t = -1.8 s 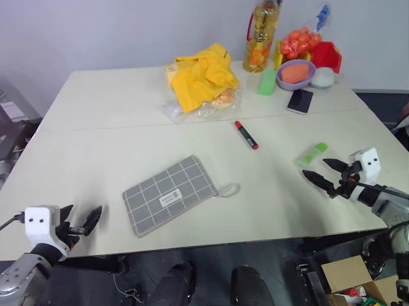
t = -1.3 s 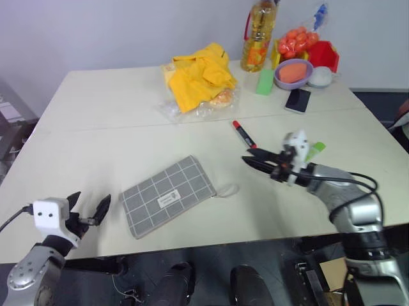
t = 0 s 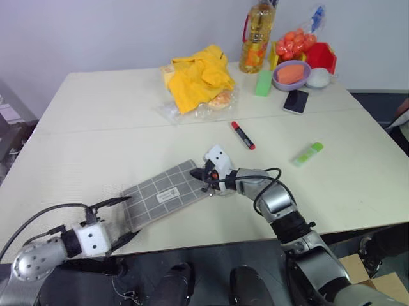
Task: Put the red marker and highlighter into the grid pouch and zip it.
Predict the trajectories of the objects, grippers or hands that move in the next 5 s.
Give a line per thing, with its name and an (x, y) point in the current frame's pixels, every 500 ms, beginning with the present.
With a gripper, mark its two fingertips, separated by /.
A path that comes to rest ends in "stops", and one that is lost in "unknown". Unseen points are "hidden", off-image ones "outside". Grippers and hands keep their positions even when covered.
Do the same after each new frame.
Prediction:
gray grid pouch: (167, 195) (164, 192) (171, 172) (179, 158) (187, 155) (191, 147) (184, 139) (181, 133) (183, 134) (185, 136) (187, 137)
red and black marker: (243, 135) (243, 135) (243, 135) (243, 135) (243, 135) (243, 135) (243, 135) (243, 135) (243, 129) (237, 124) (227, 131)
left gripper: (132, 197)/(141, 230) (154, 207)/(149, 215) (155, 186)/(155, 191) (161, 170)/(165, 174) (172, 168)/(175, 172) (178, 161)/(182, 165) (170, 153)/(174, 156) (166, 148)/(171, 151) (168, 148)/(172, 152) (170, 149)/(174, 153) (171, 150)/(175, 153)
right gripper: (190, 171)/(189, 173) (190, 170)/(189, 172) (212, 154)/(205, 163) (222, 143)/(215, 153) (209, 148)/(207, 151) (200, 156)/(198, 159) (220, 146)/(211, 156) (238, 140)/(227, 151) (250, 134)/(244, 141) (249, 128)/(246, 134) (242, 133)/(238, 141)

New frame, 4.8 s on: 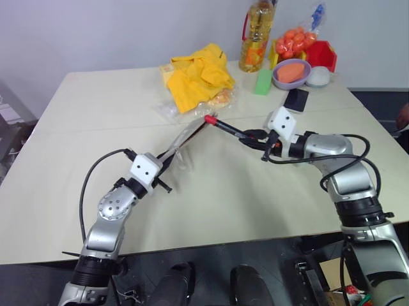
gray grid pouch: (186, 137) (188, 137) (199, 151) (205, 156) (209, 152) (212, 149) (212, 149) (202, 143) (203, 145) (209, 151) (215, 153)
red and black marker: (228, 129) (227, 134) (218, 152) hidden hidden hidden hidden hidden hidden hidden hidden
green highlighter: hidden hidden (309, 154) (309, 154) (309, 154) (311, 152) (302, 141) (248, 129) (241, 143) (235, 150) (226, 153)
left gripper: (171, 150)/(175, 153) (171, 150)/(176, 154) (184, 164)/(186, 168) (190, 165)/(191, 171) (193, 160)/(195, 165) (194, 157)/(198, 161) (195, 157)/(199, 161) (183, 151)/(188, 156) (183, 153)/(187, 158) (190, 158)/(193, 163) (199, 160)/(201, 165)
right gripper: (242, 132)/(238, 139) (241, 136)/(237, 143) (227, 148)/(226, 155) (244, 154)/(240, 158) (290, 152)/(278, 152) (316, 151)/(302, 149) (308, 145)/(296, 146) (258, 129)/(253, 139) (249, 139)/(247, 150) (241, 144)/(240, 156) (228, 141)/(227, 158)

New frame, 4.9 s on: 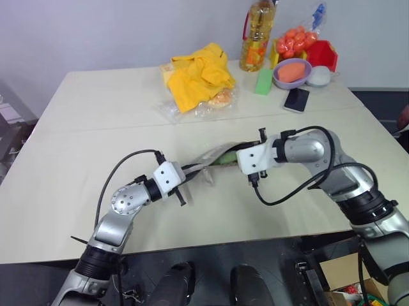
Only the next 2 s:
gray grid pouch: (215, 157) (218, 139) (220, 131) (215, 137) (210, 143)
green highlighter: (227, 157) (225, 137) (228, 125) hidden hidden
left gripper: (200, 164)/(202, 169) (196, 147)/(200, 151) (198, 140)/(202, 143) (192, 142)/(197, 146) (187, 145)/(192, 149)
right gripper: (226, 150)/(227, 163) (231, 118)/(225, 148) (227, 141)/(217, 158) (245, 131)/(239, 141) (263, 120)/(262, 123)

